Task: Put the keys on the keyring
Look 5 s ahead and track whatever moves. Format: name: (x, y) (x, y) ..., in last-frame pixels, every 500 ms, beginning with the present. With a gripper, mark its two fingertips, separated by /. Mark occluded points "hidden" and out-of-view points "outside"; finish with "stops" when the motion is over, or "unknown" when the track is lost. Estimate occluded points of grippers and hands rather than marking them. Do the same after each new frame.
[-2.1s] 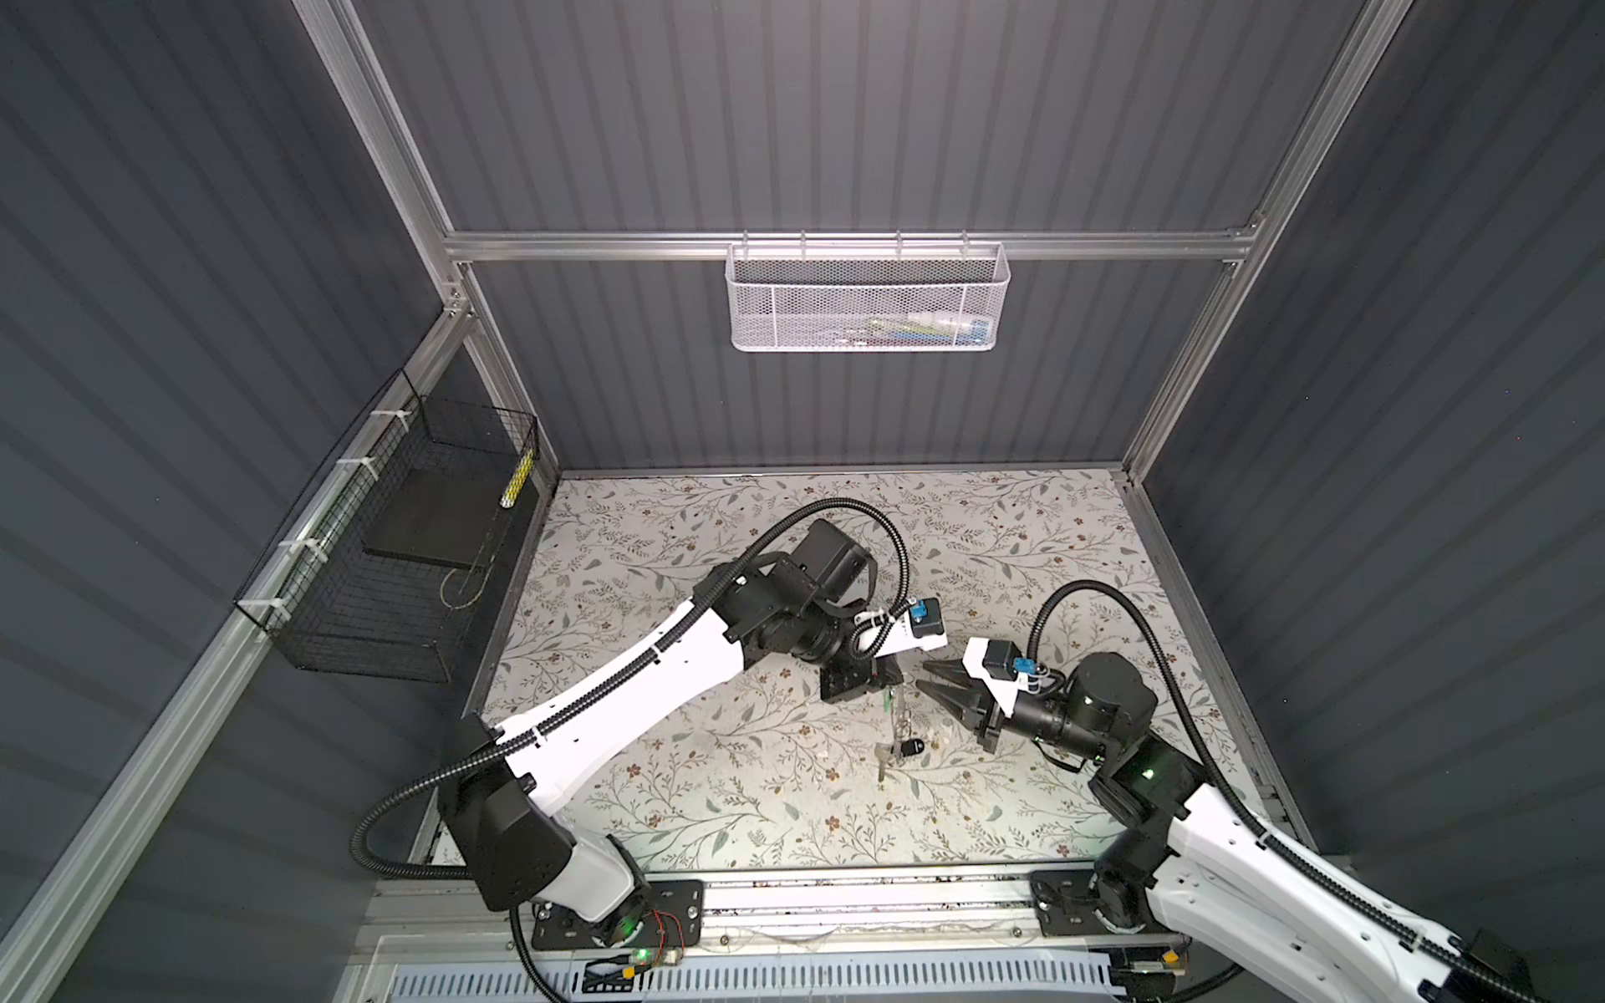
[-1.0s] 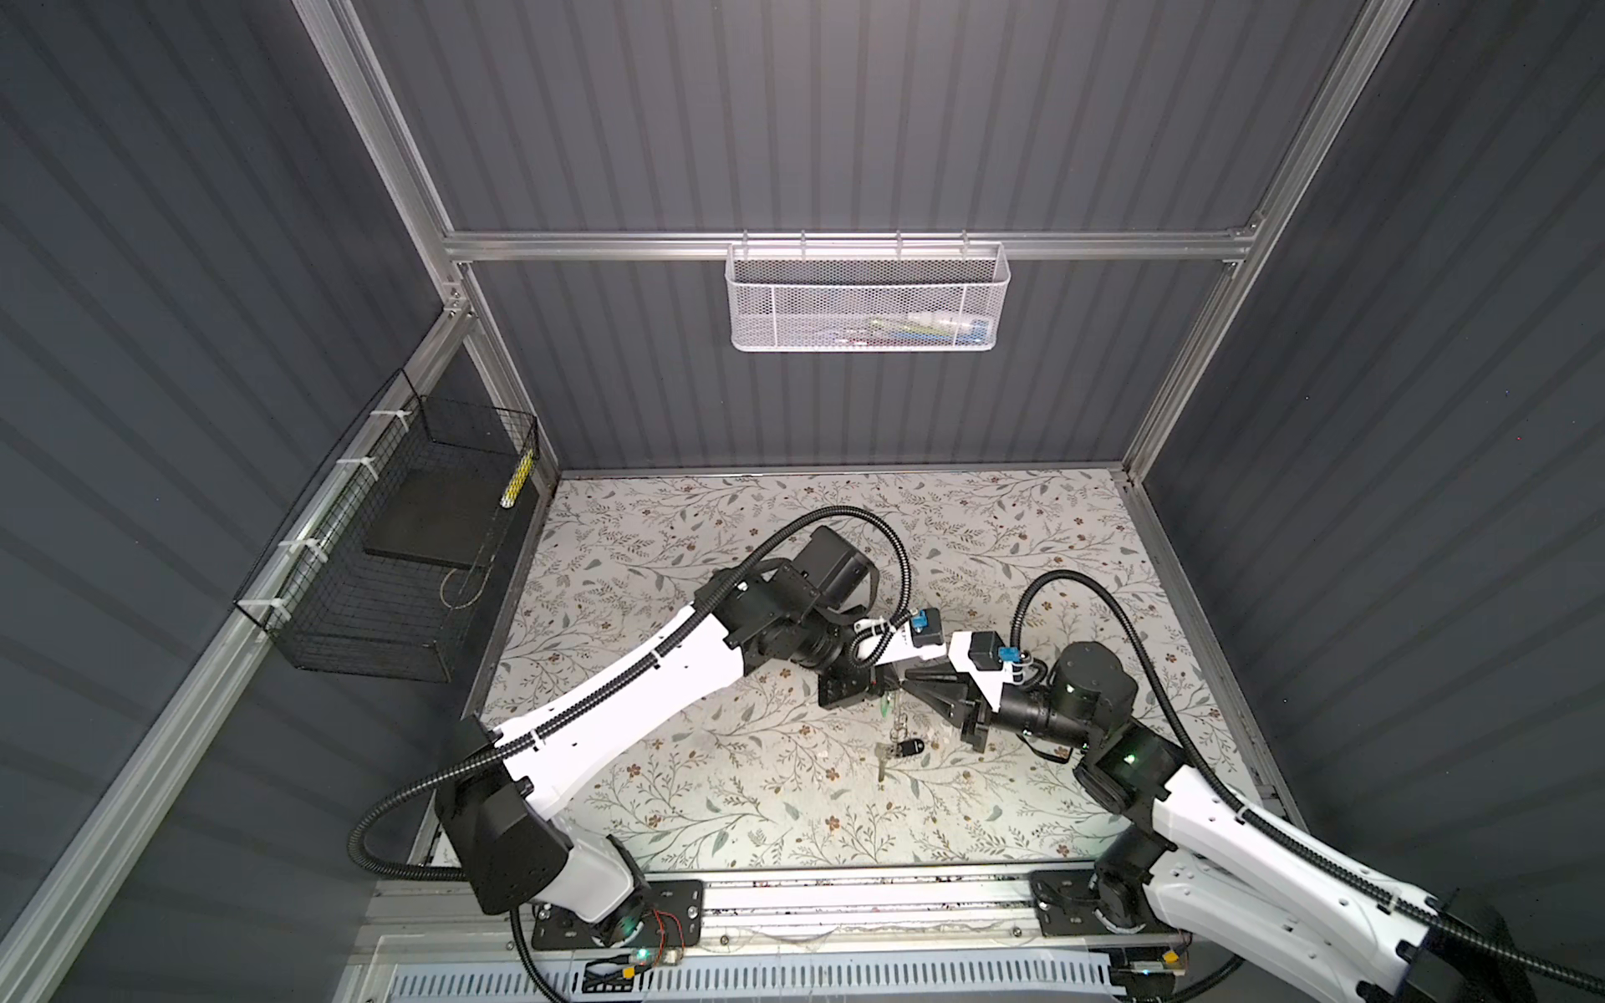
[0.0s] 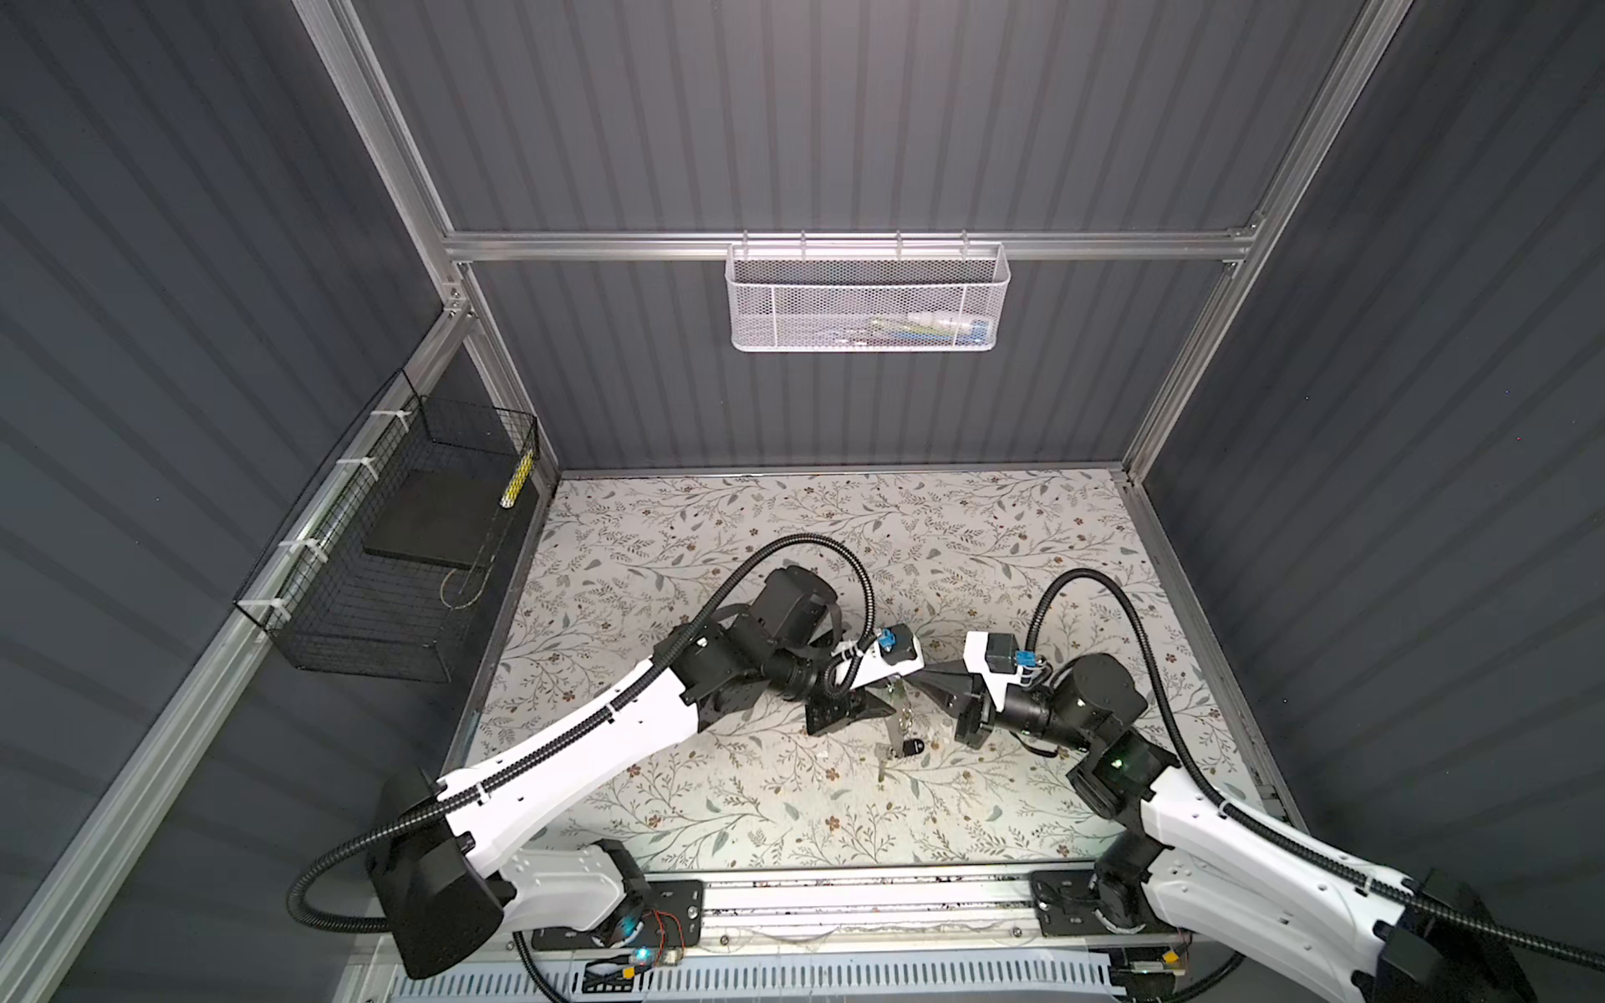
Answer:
robot's left gripper: (888, 687)/(892, 711) (890, 671)/(895, 694) (891, 669)/(894, 687) (888, 664)/(892, 688) (892, 673)/(893, 683) (894, 680)/(894, 680) (892, 676)/(892, 676) (889, 680)/(889, 680) (890, 682)/(890, 682) (877, 667)/(879, 696) (886, 660)/(889, 680)

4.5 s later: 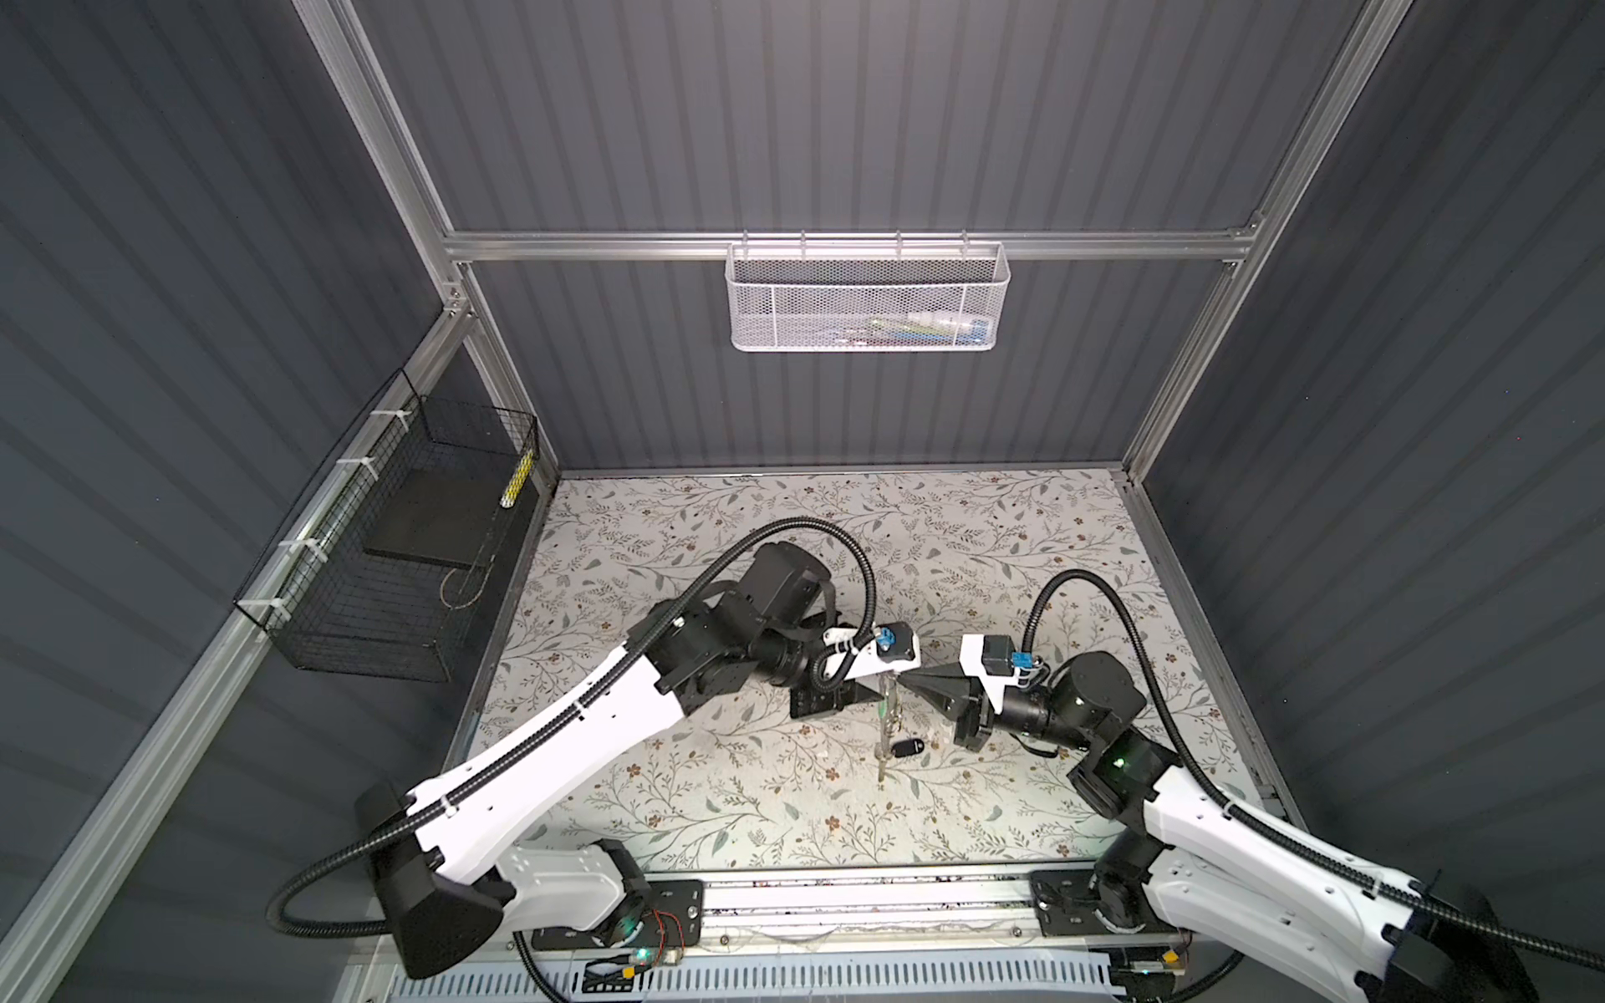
robot's left gripper: (877, 667)/(879, 696) (886, 660)/(889, 680) (890, 674)/(890, 674) (892, 664)/(892, 664) (892, 675)/(892, 675) (891, 658)/(892, 689) (877, 664)/(882, 694) (886, 659)/(890, 676) (888, 675)/(888, 675) (892, 663)/(892, 663) (885, 675)/(885, 675)

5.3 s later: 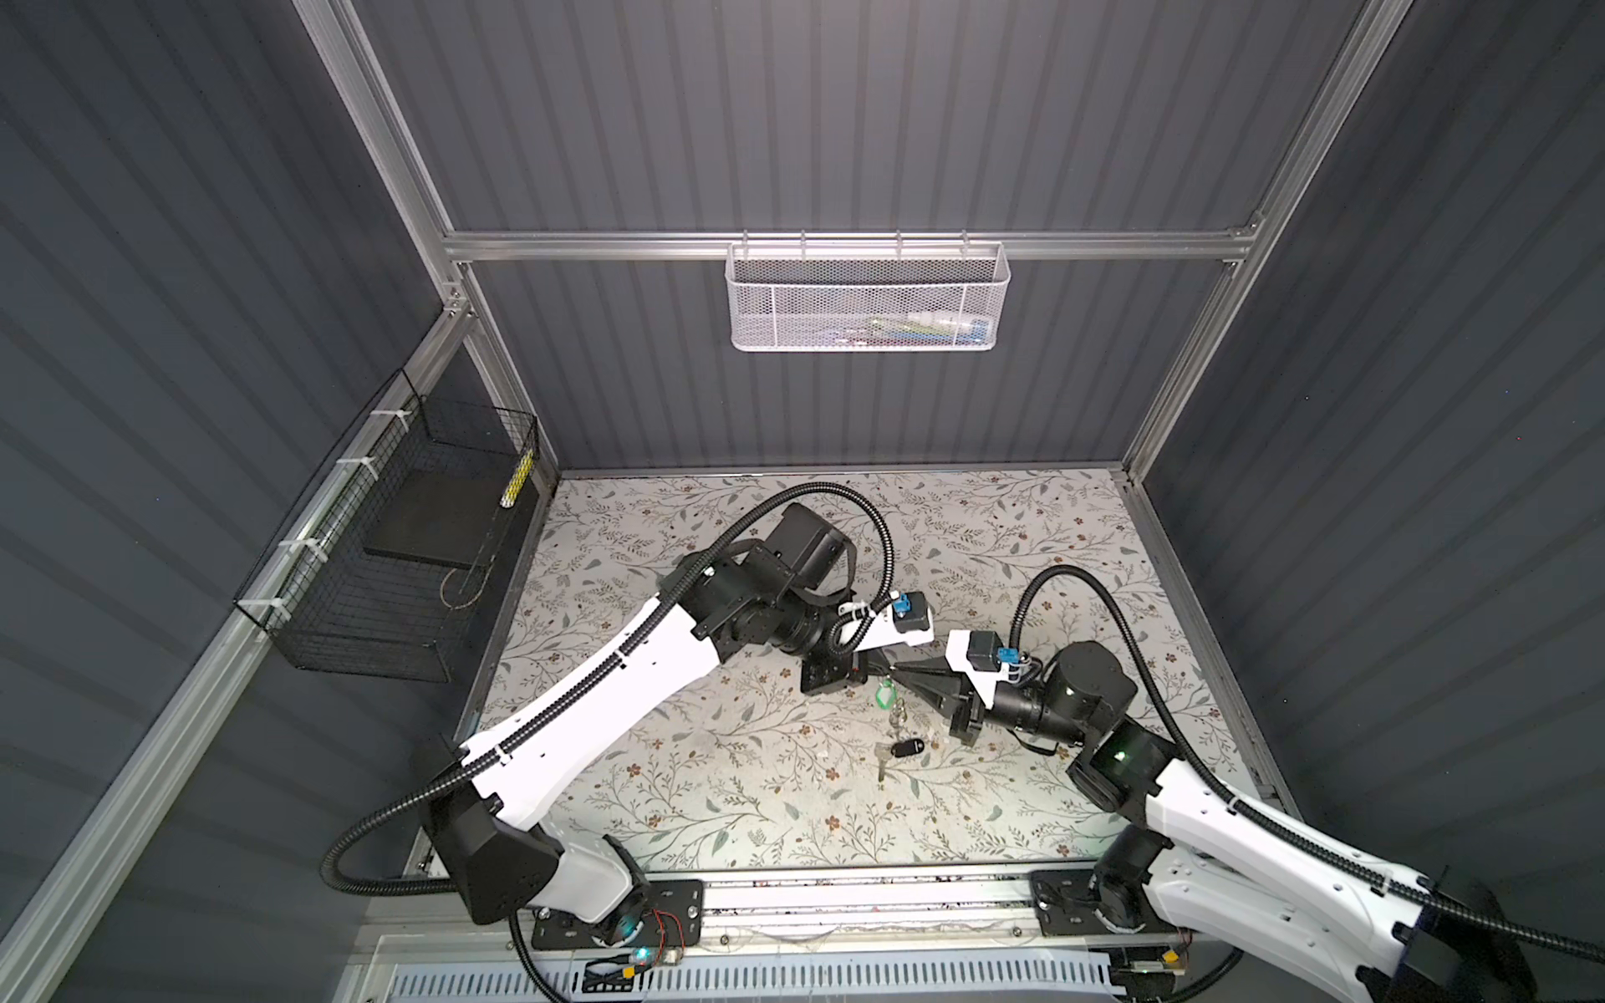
robot's left gripper: (888, 673)/(888, 673) (871, 653)/(875, 682) (872, 661)/(878, 689) (880, 668)/(884, 685) (887, 674)/(891, 692) (894, 692)/(894, 692) (901, 700)/(901, 701) (902, 699)/(902, 710) (869, 669)/(873, 696) (886, 667)/(889, 687) (891, 680)/(891, 680)

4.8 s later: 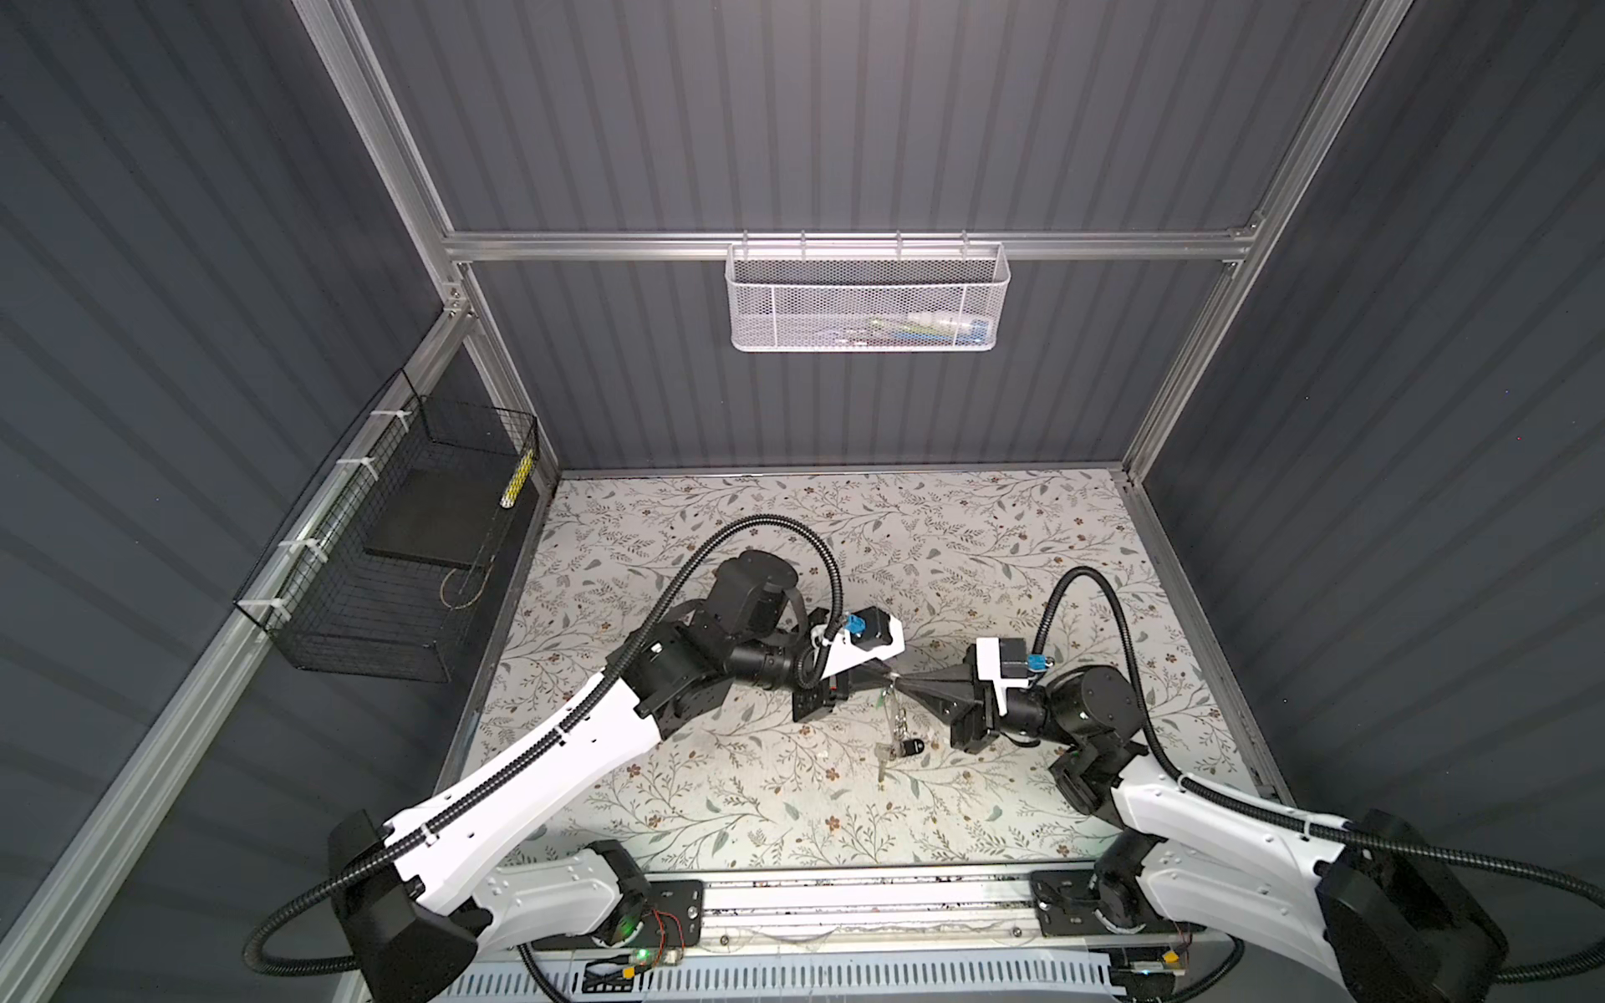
robot's right gripper: (897, 684)/(897, 683) (907, 680)/(912, 654) (909, 672)/(915, 652) (902, 674)/(905, 662) (902, 669)/(902, 669) stops

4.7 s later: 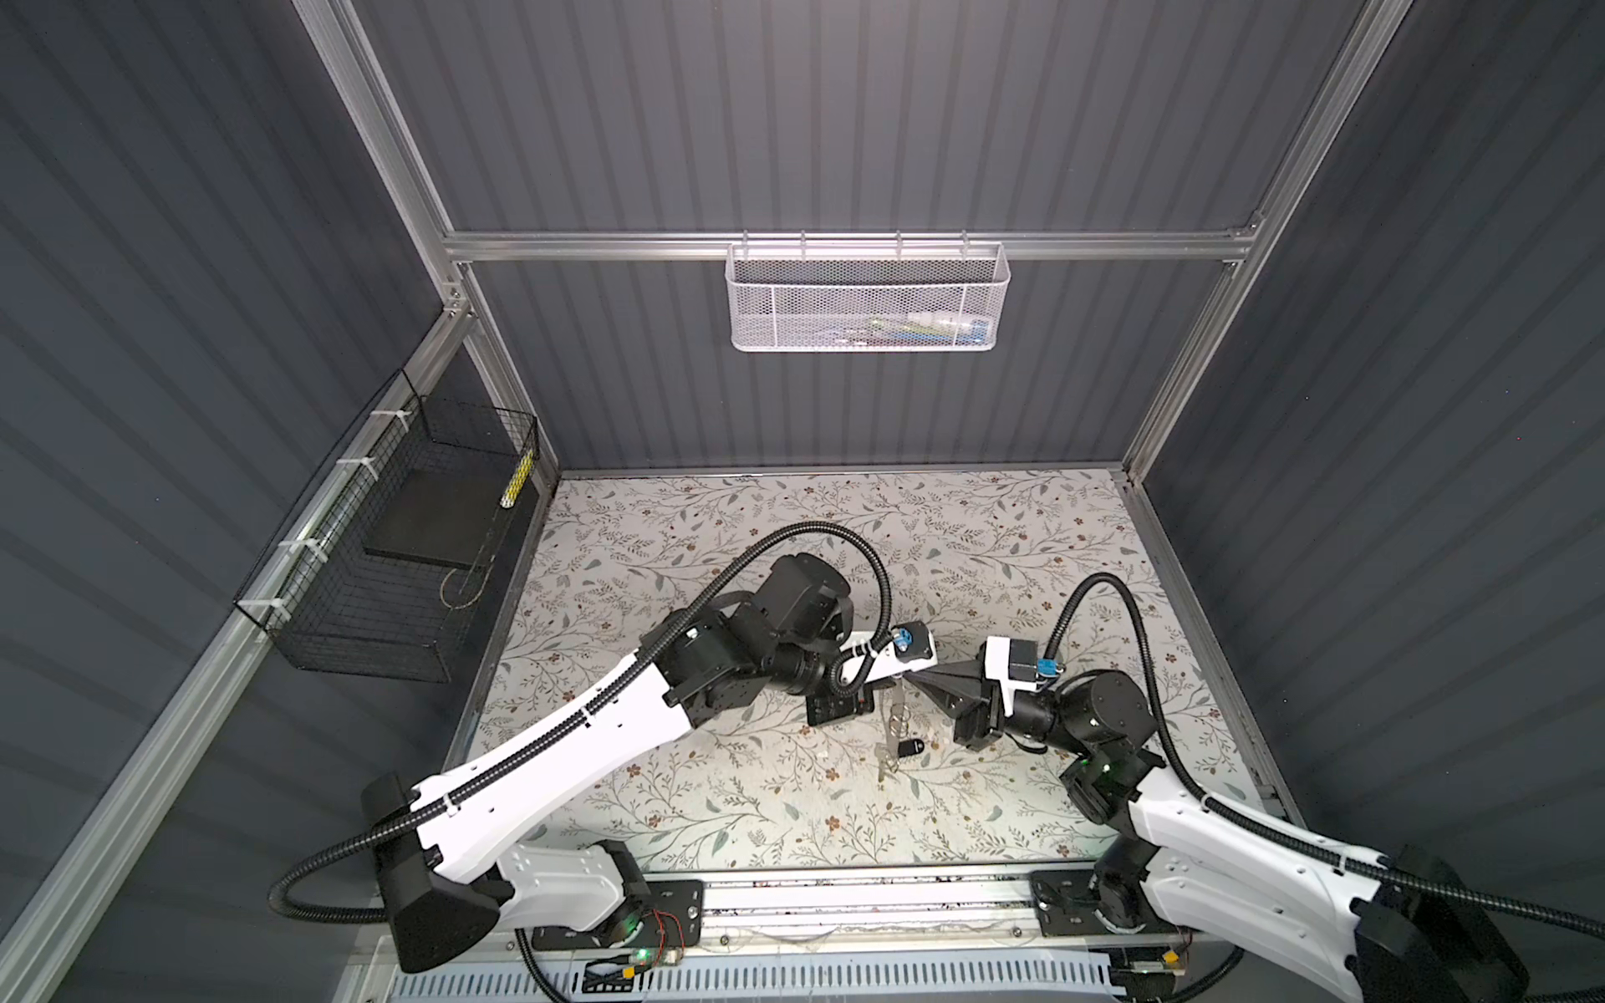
flat metal keyring plate: (895, 715) (897, 710) (899, 706) (900, 702) (968, 647) (920, 637) (888, 657) (881, 659) stops
key with green tag: (898, 710) (898, 706) (898, 703) (898, 700) hidden hidden hidden hidden hidden hidden (805, 695)
robot's left gripper: (891, 683)/(891, 683) (884, 673)/(884, 674) (885, 665)/(885, 665) (896, 658)/(896, 659) (957, 611)/(957, 611) (872, 641)/(872, 641) (826, 667)/(826, 667) (807, 684)/(808, 685) (791, 681)/(797, 697) (774, 608)/(801, 632) (770, 571)/(825, 596)
robot's right gripper: (905, 672)/(905, 672) (909, 677)/(909, 677) (907, 669)/(907, 669) (920, 678)/(932, 652) (977, 670)/(1004, 640) (964, 676)/(991, 648) (955, 676)/(981, 648) (954, 675)/(981, 648) (953, 672)/(979, 646) (927, 652)/(947, 640) (922, 627)/(945, 624)

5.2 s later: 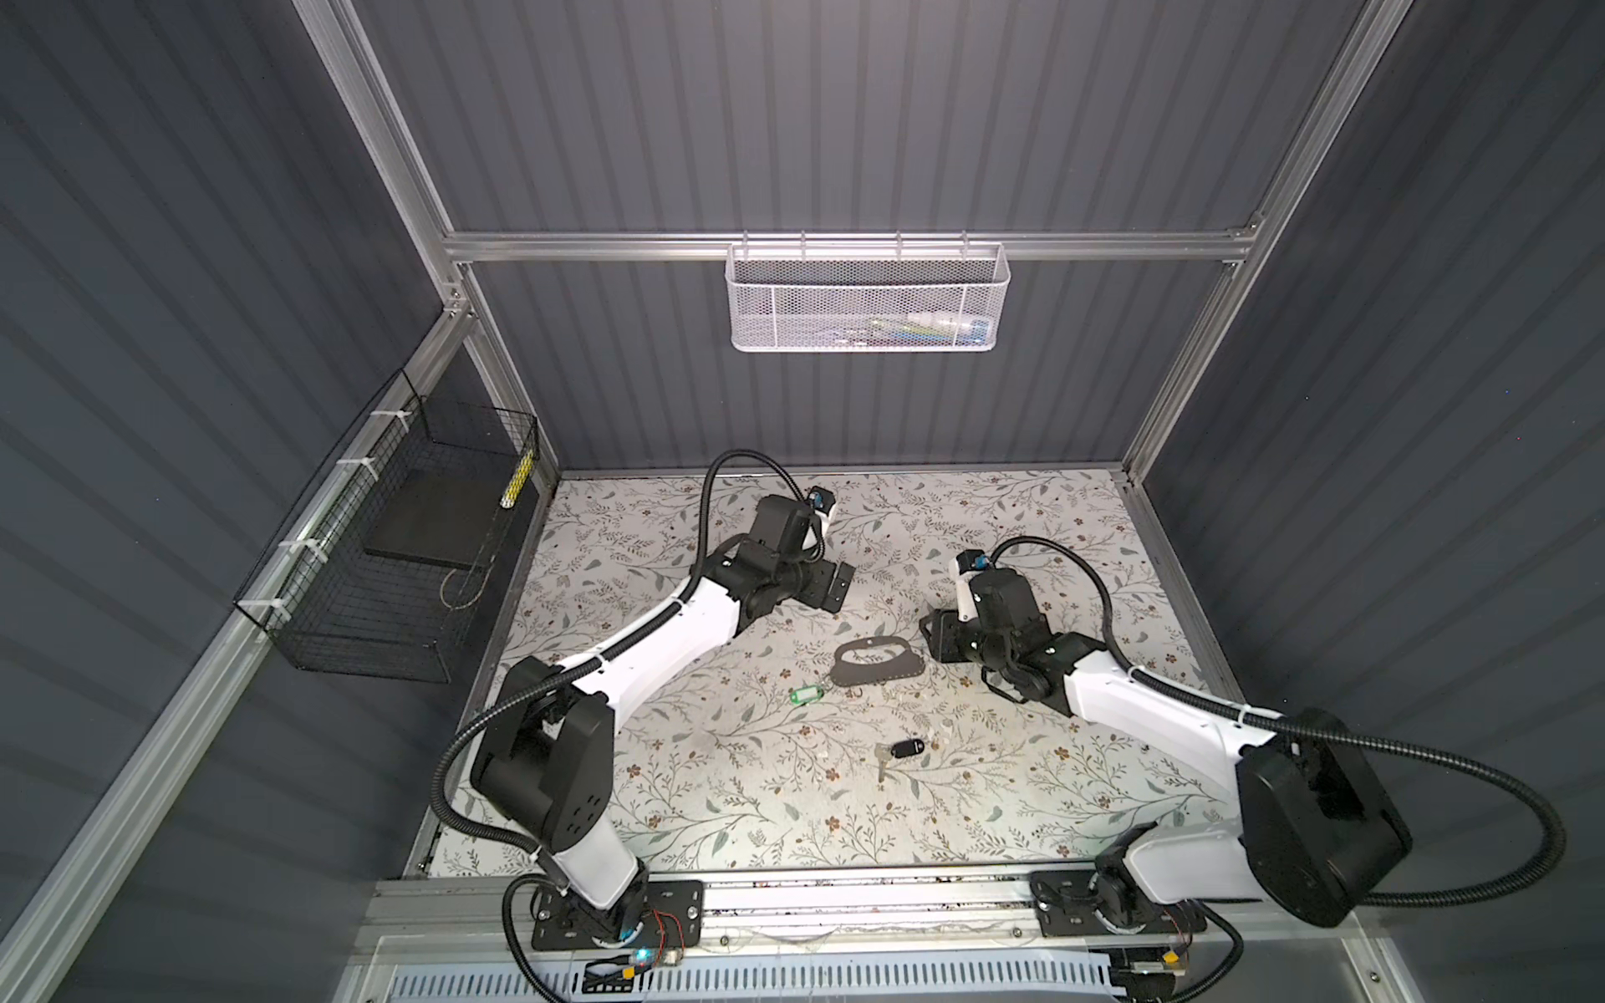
key with green tag: (805, 695) (805, 695) (805, 695) (805, 695) (805, 695) (805, 695) (805, 695) (807, 694) (843, 678) (854, 680) (870, 694)
robot's left gripper: (793, 553)/(847, 577) (856, 615)/(894, 633) (897, 632)/(926, 646) (908, 643)/(932, 652) (912, 645)/(933, 651) (914, 648)/(928, 652) (921, 649)/(927, 651) (927, 651)/(927, 651) (935, 627)/(935, 627) (934, 638)/(934, 638) (922, 631)/(922, 631)
robot's right gripper: (922, 624)/(944, 623) (960, 640)/(985, 645) (970, 637)/(1014, 651) (964, 641)/(1013, 659) (966, 641)/(996, 651) (967, 641)/(986, 646) (968, 641)/(981, 644) (968, 640)/(980, 643) (949, 638)/(996, 647) (944, 642)/(988, 629) (947, 666)/(971, 636)

